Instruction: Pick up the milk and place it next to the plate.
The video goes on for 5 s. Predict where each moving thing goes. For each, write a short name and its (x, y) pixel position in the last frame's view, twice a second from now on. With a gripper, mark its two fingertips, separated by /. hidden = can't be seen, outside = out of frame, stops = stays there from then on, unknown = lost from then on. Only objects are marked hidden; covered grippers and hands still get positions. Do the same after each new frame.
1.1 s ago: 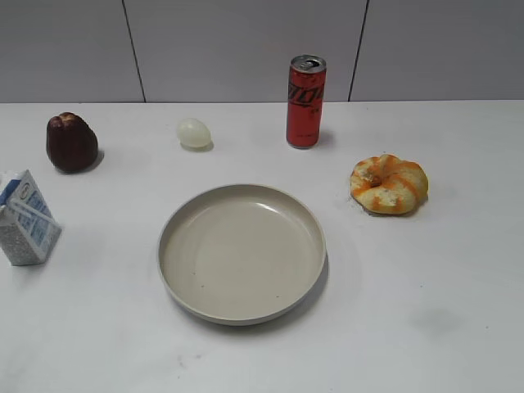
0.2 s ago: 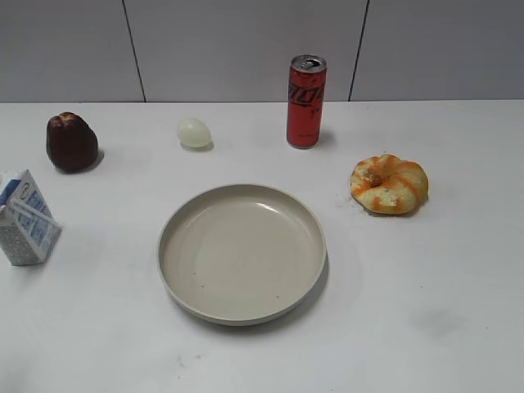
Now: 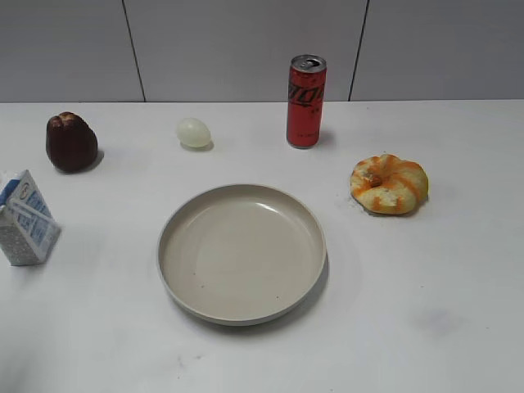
blue and white milk carton: (27, 219) (27, 219) (27, 219) (26, 218) (70, 200) (110, 216) (121, 224) (126, 227) stops
robot's left gripper: outside outside/(10, 185) outside/(36, 217) (6, 226)/(28, 226) (46, 195)/(71, 194) (103, 222)/(127, 223) (115, 228)/(139, 228) (105, 232)/(151, 232) outside/(48, 165) outside outside

